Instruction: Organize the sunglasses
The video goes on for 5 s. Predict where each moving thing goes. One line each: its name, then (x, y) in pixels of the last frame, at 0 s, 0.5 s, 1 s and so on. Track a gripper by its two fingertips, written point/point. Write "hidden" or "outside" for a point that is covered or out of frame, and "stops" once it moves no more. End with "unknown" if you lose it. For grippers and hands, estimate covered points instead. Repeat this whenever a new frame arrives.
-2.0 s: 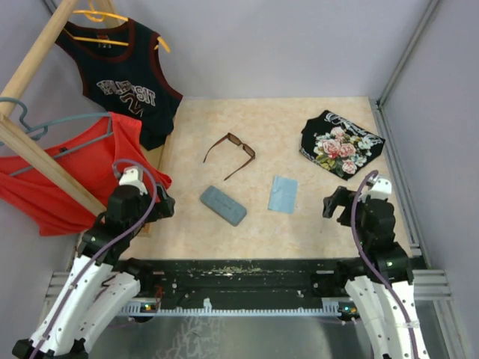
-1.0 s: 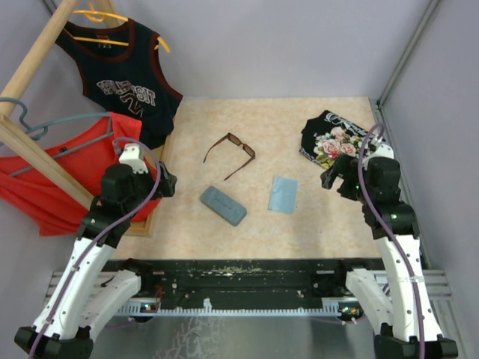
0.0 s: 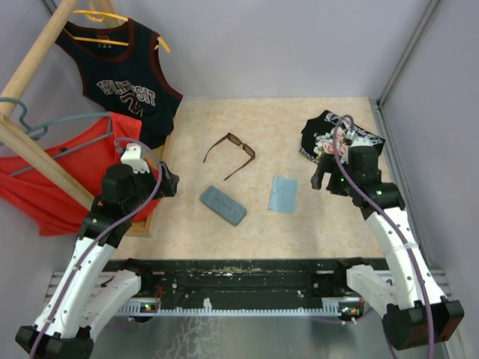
grey-blue glasses case: (223, 206) (223, 206) (223, 206) (223, 206) (223, 206) (223, 206) (223, 206) (223, 206) (224, 206) (234, 197) (245, 178)
robot's left gripper: (151, 178)/(177, 177) (152, 178)/(177, 177) (149, 177)/(175, 176) (142, 175)/(169, 173) (143, 176)/(169, 174) (143, 176)/(169, 174) (143, 176)/(169, 174) (143, 176)/(169, 174) (143, 176)/(169, 174) (143, 175)/(169, 174) (174, 169)/(193, 177)
robot's right gripper: (312, 179)/(338, 184) (265, 179)/(288, 174) (238, 178)/(258, 169) (213, 201)/(229, 184) (213, 207)/(228, 189) (210, 212)/(224, 194) (212, 211)/(225, 195) (213, 211)/(225, 194) (214, 209)/(224, 196) (222, 197)/(236, 187) (237, 177)/(252, 167)

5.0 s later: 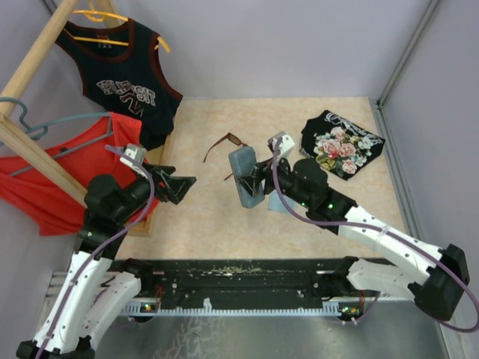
grey-blue glasses case: (246, 177) (231, 172) (221, 166) (212, 170) (204, 173) (202, 170) (201, 169) (202, 164) (207, 148) (207, 137) (218, 148)
robot's left gripper: (176, 168)/(195, 177) (194, 153)/(204, 174) (201, 155)/(202, 183) (201, 160)/(198, 193) (202, 158)/(199, 190) (202, 157)/(199, 189) (203, 157)/(200, 187) (202, 159)/(201, 182) (196, 142)/(203, 159) (187, 135)/(200, 146) (182, 131)/(199, 148)
robot's right gripper: (237, 176)/(252, 166) (226, 176)/(234, 158) (217, 170)/(222, 148) (212, 182)/(210, 156) (203, 184)/(201, 158) (201, 181)/(201, 156) (200, 179)/(200, 154) (200, 174)/(202, 150) (205, 151)/(217, 132) (205, 138)/(223, 126) (215, 139)/(234, 129)

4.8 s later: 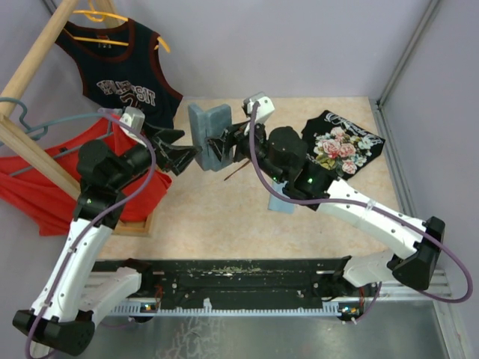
grey-blue glasses case: (210, 137) (228, 160) (231, 173) (224, 176) (219, 175) (215, 174) (213, 176) (211, 174) (206, 167) (208, 170) (220, 197)
robot's left gripper: (184, 132)/(201, 147) (177, 129)/(194, 144) (175, 138)/(193, 147) (185, 151)/(200, 158) (193, 162)/(203, 167) (197, 166)/(205, 170) (203, 169)/(203, 169) (203, 169)/(203, 169) (200, 166)/(200, 166) (196, 171)/(196, 171) (207, 199)/(207, 199)
robot's right gripper: (208, 137)/(226, 127) (226, 155)/(242, 139) (237, 183)/(241, 165) (225, 183)/(223, 168) (222, 185)/(217, 170) (219, 185)/(213, 170) (216, 185)/(211, 170) (215, 187)/(210, 171) (219, 186)/(218, 163) (242, 186)/(262, 168) (254, 211)/(278, 205)

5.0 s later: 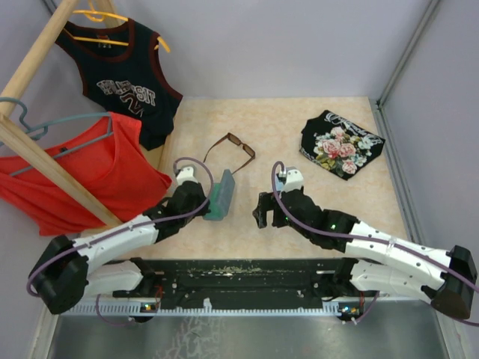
grey-blue glasses case: (220, 197) (224, 198) (227, 200) (227, 203) (230, 205) (237, 204) (239, 203) (239, 203) (239, 203) (239, 202) (239, 199)
robot's left gripper: (208, 201)/(208, 201) (214, 203)/(214, 203) (215, 205)/(217, 205) (212, 212)/(221, 210) (213, 222)/(223, 221) (239, 228)/(249, 229) (249, 221)/(262, 223) (223, 228)/(235, 229) (220, 226)/(231, 227) (225, 220)/(234, 221) (229, 213)/(238, 214)
robot's right gripper: (254, 212)/(278, 206) (260, 218)/(284, 214) (261, 217)/(285, 214) (264, 216)/(288, 214) (266, 217)/(290, 216) (268, 216)/(294, 215) (274, 213)/(299, 215) (271, 219)/(285, 220) (254, 223)/(262, 223) (250, 223)/(254, 223) (252, 210)/(256, 211)

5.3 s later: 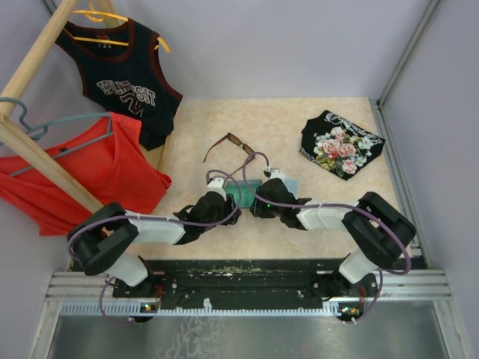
light blue cleaning cloth: (283, 194) (283, 194) (283, 194) (283, 194) (283, 194) (283, 195) (282, 199) (275, 207) (262, 218) (252, 228) (259, 231)
robot's left gripper: (230, 210)/(240, 212) (219, 206)/(233, 208) (212, 218)/(226, 220) (214, 221)/(227, 223) (214, 222)/(227, 224) (214, 222)/(227, 224) (215, 218)/(226, 220) (209, 216)/(215, 216) (202, 218)/(208, 218) (204, 221)/(211, 221) (214, 228)/(222, 228)
robot's right gripper: (251, 209)/(257, 209) (271, 195)/(285, 196) (291, 184)/(301, 186) (290, 182)/(300, 182) (291, 183)/(299, 182) (294, 183)/(295, 183) (299, 185)/(299, 185) (268, 197)/(268, 197) (247, 206)/(247, 206) (270, 226)/(270, 226) (278, 240)/(279, 240)

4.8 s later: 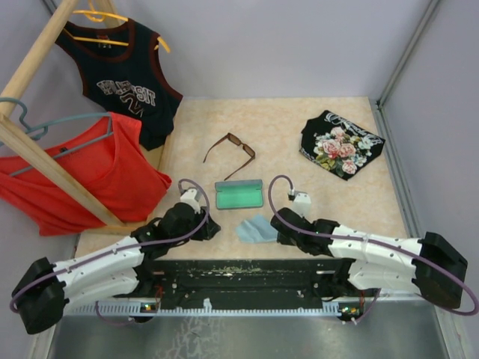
robot's left gripper: (211, 226)/(220, 227) (217, 229)/(226, 230) (224, 224)/(233, 225) (222, 223)/(230, 224) (220, 224)/(229, 224) (219, 225)/(227, 225) (218, 225)/(227, 225) (218, 225)/(226, 226) (217, 226)/(226, 226) (217, 225)/(226, 225) (228, 224)/(236, 225)
robot's right gripper: (279, 233)/(279, 233) (277, 242)/(286, 242) (272, 217)/(281, 215) (263, 218)/(270, 215) (263, 216)/(268, 213) (262, 216)/(267, 213) (262, 213)/(268, 210) (264, 220)/(270, 216) (263, 220)/(268, 217) stops

